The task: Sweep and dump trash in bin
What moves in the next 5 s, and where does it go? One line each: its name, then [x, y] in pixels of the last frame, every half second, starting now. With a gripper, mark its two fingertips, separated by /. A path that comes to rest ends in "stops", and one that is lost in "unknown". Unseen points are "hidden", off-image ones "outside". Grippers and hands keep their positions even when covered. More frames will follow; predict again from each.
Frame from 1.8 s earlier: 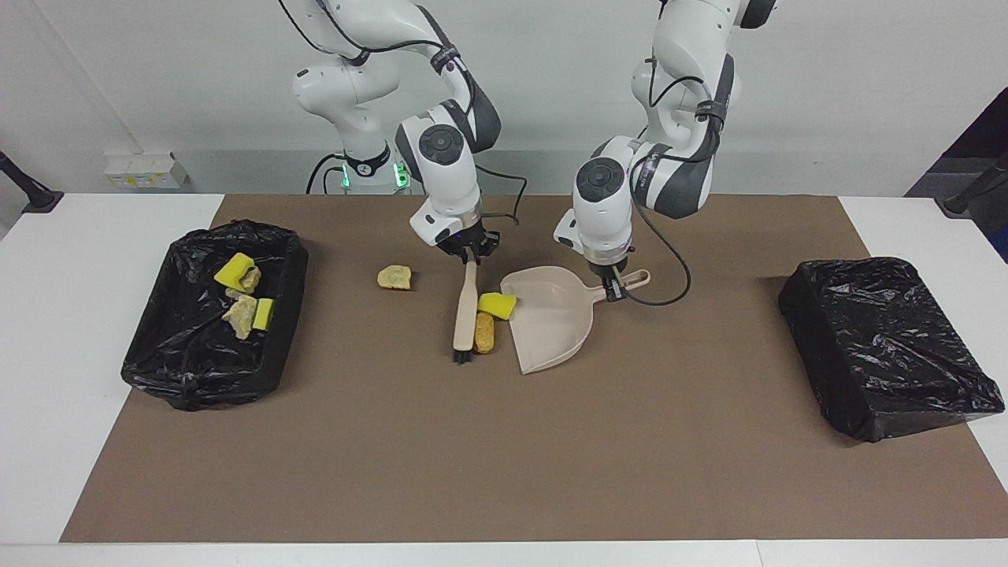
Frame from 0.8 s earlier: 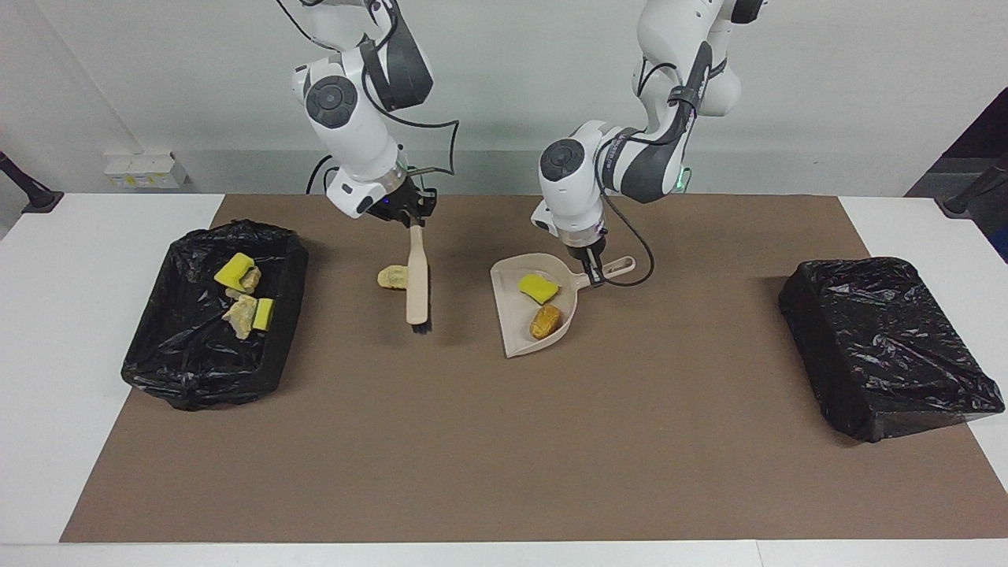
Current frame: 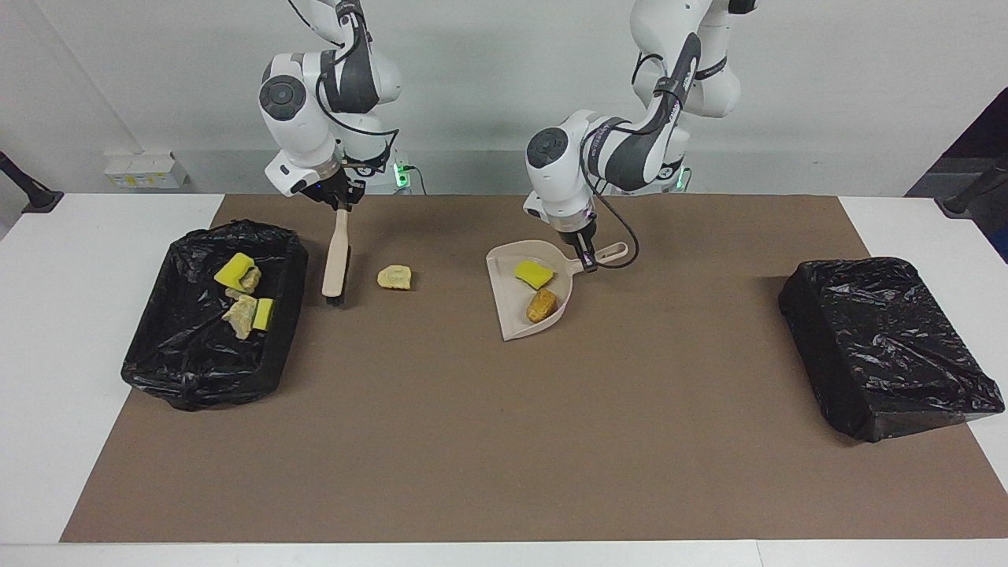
beige hand brush: [337, 255] [354, 252] [404, 260] [461, 263] [499, 258] [505, 254] [490, 253] [497, 248] [536, 252] [547, 273] [548, 269]
beige dustpan: [534, 285] [534, 285] [537, 285] [539, 290] [548, 300] [574, 304] [616, 301] [744, 302] [867, 296] [922, 299] [946, 297]
yellow sponge piece: [534, 274] [534, 274] [535, 274] [537, 278] [554, 289] [584, 295] [625, 294] [753, 292] [873, 287] [930, 287] [938, 294]
golden brown food piece: [542, 306] [542, 306] [544, 306] [545, 310] [553, 320] [579, 326] [623, 326] [767, 327] [896, 320] [947, 323] [946, 328]
pale bread piece: [394, 277] [394, 277] [430, 279] [482, 276] [521, 278] [553, 277] [591, 273] [712, 272] [824, 268] [873, 271] [876, 278]
robot's left gripper: [588, 260]/[592, 271] [589, 260]/[593, 271] [590, 261]/[594, 272] [592, 264]/[596, 275] [597, 274]/[601, 285] [615, 288]/[619, 299] [670, 287]/[674, 299] [811, 277]/[821, 289] [944, 266]/[958, 278] outside outside
robot's right gripper: [338, 208]/[349, 209] [368, 203]/[378, 204] [407, 217]/[417, 218] [463, 217]/[473, 217] [505, 207]/[514, 205] [495, 208]/[505, 205] [474, 203]/[485, 200] [485, 198]/[496, 196] [527, 208]/[537, 207] [536, 230]/[547, 230] [544, 226]/[554, 225]

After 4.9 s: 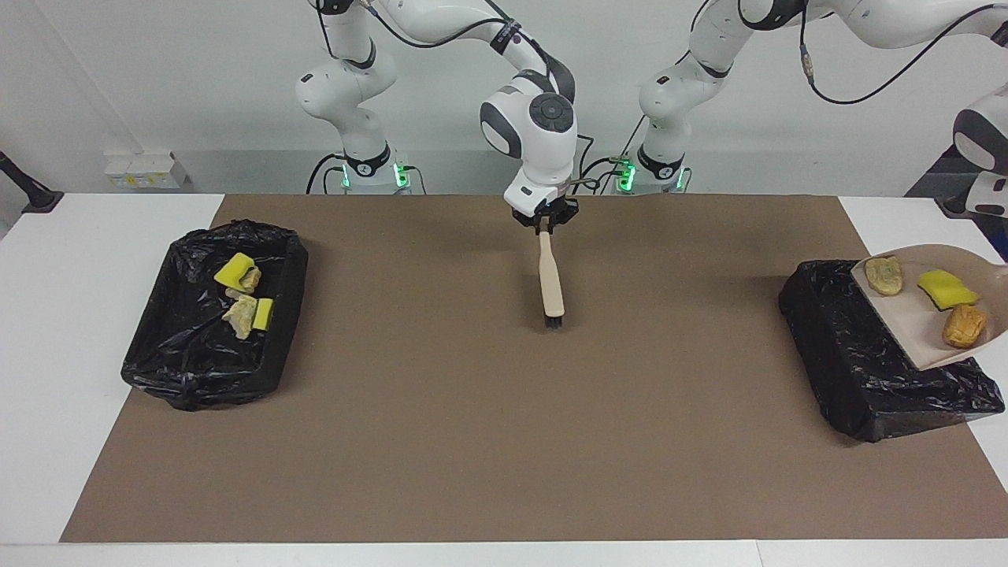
beige hand brush: [550, 276] [544, 253] [541, 236] stops
beige dustpan: [940, 302] [959, 285] [960, 276] [887, 299] [727, 334] [619, 350] [579, 348] [560, 349] [551, 353] stops
yellow sponge piece: [947, 288] [918, 307] [896, 321] hidden [896, 321] stops
golden brown food piece: [964, 326] [905, 333] [860, 339] stops
pale bread piece: [884, 274] [858, 286] [838, 294] stops
robot's left gripper: outside outside outside [931, 263]/[943, 277] [758, 291]/[770, 302] [637, 289]/[651, 294] [567, 286]/[581, 288] [546, 293]/[560, 294] [545, 297]/[574, 298] [634, 282]/[681, 286] [700, 224]/[751, 230]
robot's right gripper: [540, 233]/[551, 233] [539, 199]/[549, 199] [530, 197]/[540, 197] [503, 198]/[541, 197] [433, 224]/[479, 220] [331, 241]/[381, 233] [236, 240]/[291, 238] [192, 204]/[248, 207] [198, 197]/[254, 201] [215, 200]/[272, 203] [215, 200]/[272, 203]

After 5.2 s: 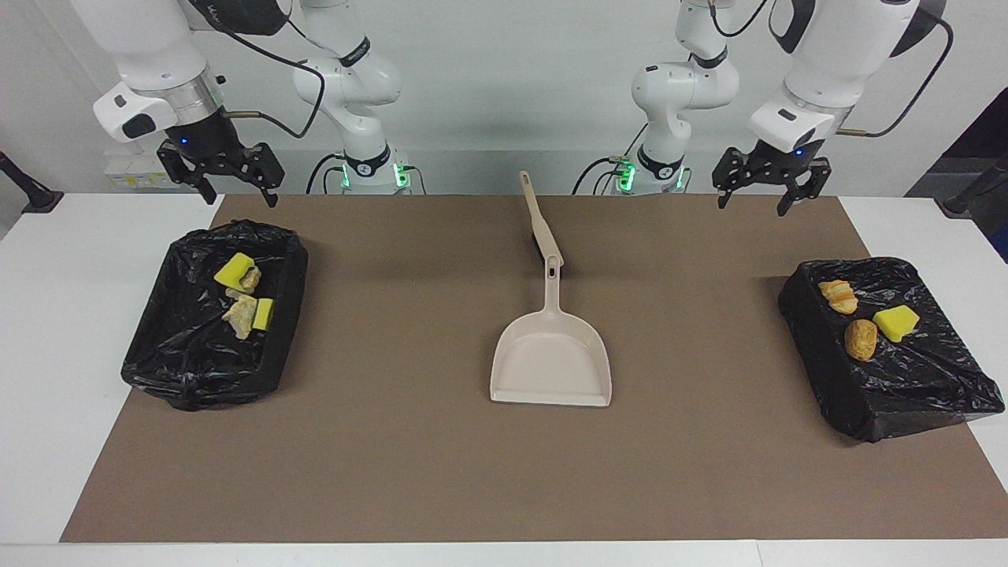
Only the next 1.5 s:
robot's left gripper: [724, 206]/[779, 212] [742, 205]/[799, 212] [743, 206]/[800, 213] [751, 206]/[809, 213]

